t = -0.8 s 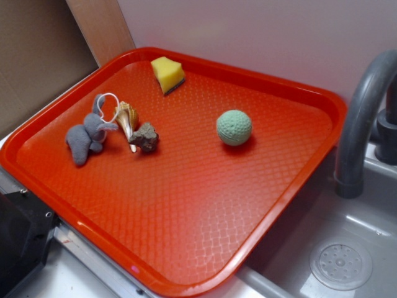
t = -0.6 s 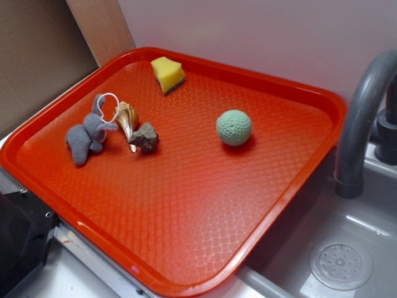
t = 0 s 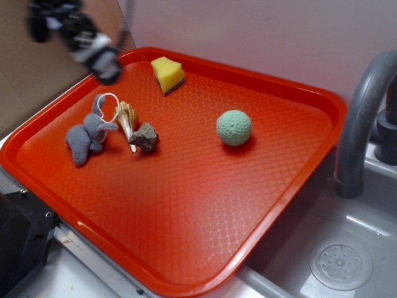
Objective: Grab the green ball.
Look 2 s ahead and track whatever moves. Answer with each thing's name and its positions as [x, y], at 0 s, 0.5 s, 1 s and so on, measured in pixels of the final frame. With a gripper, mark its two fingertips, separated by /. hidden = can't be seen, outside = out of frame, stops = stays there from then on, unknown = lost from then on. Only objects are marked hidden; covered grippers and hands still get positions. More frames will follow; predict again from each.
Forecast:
green dimpled ball: [234, 128] [242, 136] [246, 143] [170, 95] [125, 66]
robot's right gripper: [99, 53]/[119, 78] [222, 96]/[245, 125] [249, 139]/[266, 160] [209, 116]/[223, 136] [73, 29]/[90, 35]

